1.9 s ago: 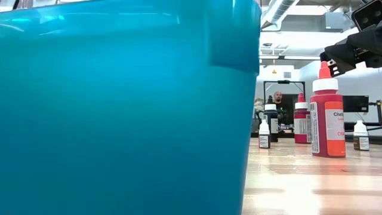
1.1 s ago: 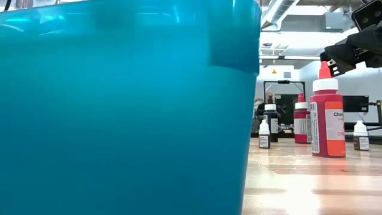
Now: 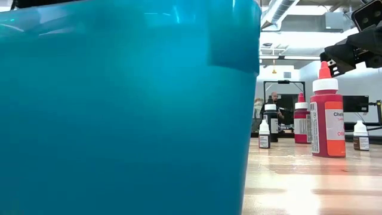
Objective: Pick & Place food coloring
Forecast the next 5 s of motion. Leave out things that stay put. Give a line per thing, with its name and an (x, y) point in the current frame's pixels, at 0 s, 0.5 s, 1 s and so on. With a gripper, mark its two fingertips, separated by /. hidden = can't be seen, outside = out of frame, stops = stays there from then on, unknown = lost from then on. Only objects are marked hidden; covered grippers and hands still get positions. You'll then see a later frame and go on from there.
robot's left gripper: (117, 81)/(97, 83) (122, 79)/(98, 79) (115, 61)/(89, 59) (123, 65)/(111, 70) (165, 86)/(155, 90) (179, 86)/(172, 88) (204, 100)/(195, 102) (205, 115)/(195, 117) (209, 126)/(198, 129) (209, 128)/(205, 130) (213, 110)/(210, 110)

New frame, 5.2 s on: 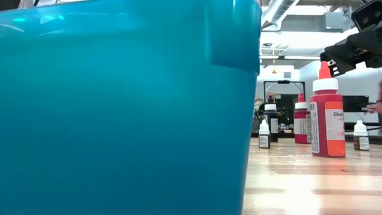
robot's left gripper: (212, 89)/(210, 89) (186, 36)/(181, 36) (109, 7)/(99, 4) (59, 54)/(47, 51) (64, 111)/(55, 110) (55, 117)/(40, 117) (59, 115)/(33, 115) (77, 86)/(57, 85) (125, 72)/(111, 76) (174, 49)/(166, 53) (213, 91)/(210, 94)

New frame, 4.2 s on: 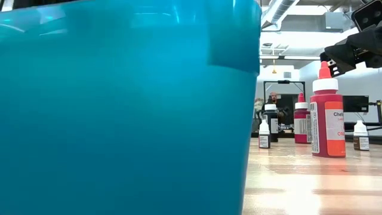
robot's left gripper: (142, 52)/(129, 56) (193, 66)/(188, 70) (219, 105)/(215, 108) (224, 117)/(220, 120) (224, 119)/(219, 122) (230, 120)/(225, 123) (235, 125)/(230, 128) (234, 130)/(230, 133) (233, 129)/(231, 130) (232, 84)/(230, 84) (183, 28)/(176, 26)

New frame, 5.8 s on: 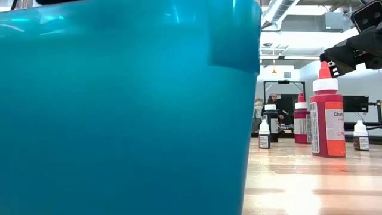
robot's left gripper: (137, 50)/(125, 49) (132, 105)/(121, 108) (133, 97)/(120, 99) (119, 103)/(96, 105) (123, 90)/(97, 92) (124, 40)/(104, 40) (113, 53)/(106, 54) (105, 45)/(100, 44) (95, 41)/(90, 41) (94, 49)/(88, 48) (94, 50)/(88, 49)

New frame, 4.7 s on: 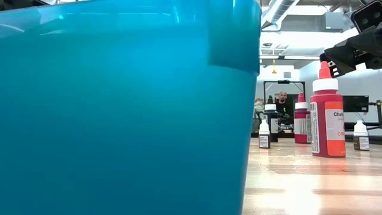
robot's right gripper: (346, 45)/(326, 54) (346, 45)/(326, 54) (349, 32)/(328, 45) (312, 41)/(304, 56) (285, 69)/(280, 69) (294, 83)/(293, 82) (296, 95)/(299, 94) (298, 102)/(301, 100) (303, 112)/(305, 109) (299, 112)/(299, 111) (304, 110)/(303, 109)

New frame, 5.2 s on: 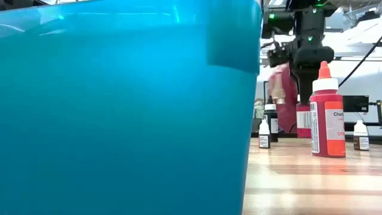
red food coloring bottle: (304, 115) (285, 84) hidden hidden hidden hidden hidden hidden hidden hidden hidden
robot's right gripper: (302, 102)/(301, 103) (285, 70)/(283, 72) (257, 31)/(252, 35) (240, 0)/(230, 6) outside (235, 22)/(218, 28) (233, 44)/(215, 47) (233, 52)/(214, 55) (236, 52)/(213, 54) (222, 58)/(204, 56) (262, 52)/(243, 53)

